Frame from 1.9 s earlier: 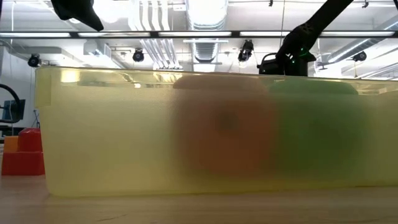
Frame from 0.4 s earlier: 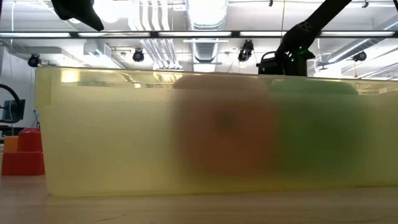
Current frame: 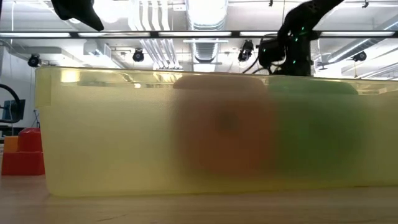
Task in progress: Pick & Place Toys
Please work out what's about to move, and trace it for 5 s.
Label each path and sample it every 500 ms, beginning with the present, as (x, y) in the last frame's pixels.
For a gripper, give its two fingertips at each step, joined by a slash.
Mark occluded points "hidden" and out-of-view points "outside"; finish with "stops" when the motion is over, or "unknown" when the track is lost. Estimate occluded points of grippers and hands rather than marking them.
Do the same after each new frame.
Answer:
robot's left gripper: (102, 30)/outside (103, 30)/outside (103, 30)/outside (103, 30)/outside (110, 29)/outside (130, 11)/outside (130, 11)/outside (129, 12)/outside stops
robot's right gripper: (294, 113)/(305, 116) (307, 104)/(302, 107) (290, 99)/(277, 100) (290, 110)/(278, 111) (290, 122)/(278, 121) (297, 145)/(285, 141) (300, 152)/(293, 149) (299, 139)/(294, 138) (281, 108)/(276, 109) (267, 71)/(268, 73) (276, 102)/(283, 103)

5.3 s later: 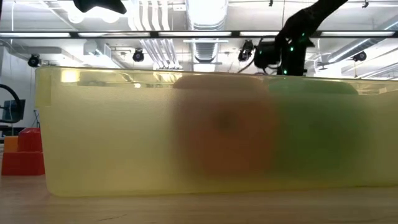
robot's left gripper: (126, 12)/outside (126, 12)/outside (126, 12)/outside (126, 12)/outside (126, 12)/outside (126, 12)/outside (127, 11)/outside outside outside outside outside
robot's right gripper: (283, 121)/(289, 120) (289, 133)/(296, 132) (289, 133)/(296, 132) (286, 134)/(300, 132) (289, 133)/(304, 130) (286, 113)/(307, 113) (294, 95)/(319, 100) (293, 124)/(322, 131) (295, 128)/(324, 135) (291, 126)/(320, 134) (290, 129)/(320, 137)

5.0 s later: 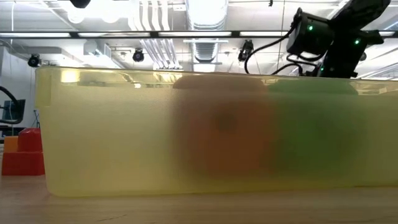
robot's right gripper: (290, 129)/(320, 137) (288, 145)/(314, 147) (299, 149)/(312, 149) (281, 128)/(292, 130) (281, 84)/(290, 83) (286, 98)/(295, 97) (283, 119)/(293, 119) (291, 128)/(300, 127) (289, 128)/(298, 128) (288, 128)/(298, 129) (284, 127)/(301, 129)

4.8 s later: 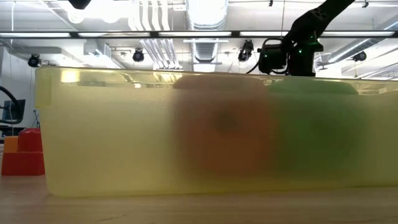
robot's left gripper: outside outside outside outside outside (86, 13)/outside outside/(17, 72) outside outside outside outside
robot's right gripper: (287, 128)/(299, 129) (282, 127)/(303, 129) (281, 124)/(303, 125) (290, 105)/(310, 102) (277, 81)/(290, 89) (245, 46)/(251, 69) (248, 49)/(252, 72) (252, 54)/(255, 76) (254, 57)/(257, 79) stops

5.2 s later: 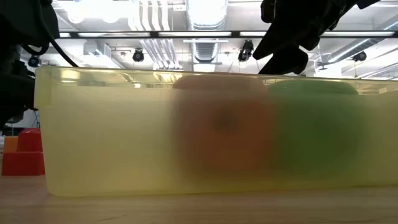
small flat white and blue box: (1, 143) (1, 143) (1, 140) (6, 114) (43, 66) (73, 62) (99, 71) (124, 80) hidden hidden hidden
robot's left gripper: outside outside outside outside (33, 73)/(53, 67) (91, 69)/(111, 64) (117, 75)/(135, 70) (119, 89)/(136, 88) (111, 105)/(129, 105) (108, 120)/(127, 120) (106, 129)/(125, 128)

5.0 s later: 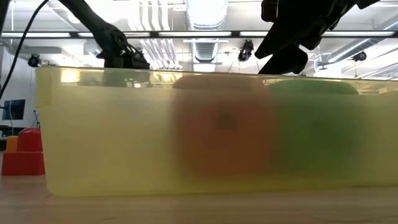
robot's left gripper: (106, 129)/(125, 128) (101, 133)/(122, 132) (102, 133)/(124, 131) (104, 133)/(126, 131) (101, 133)/(128, 131) (101, 133)/(128, 131) (101, 123)/(125, 121) (106, 103)/(127, 103) (102, 78)/(121, 76) (80, 42)/(95, 27) (54, 43)/(72, 33)

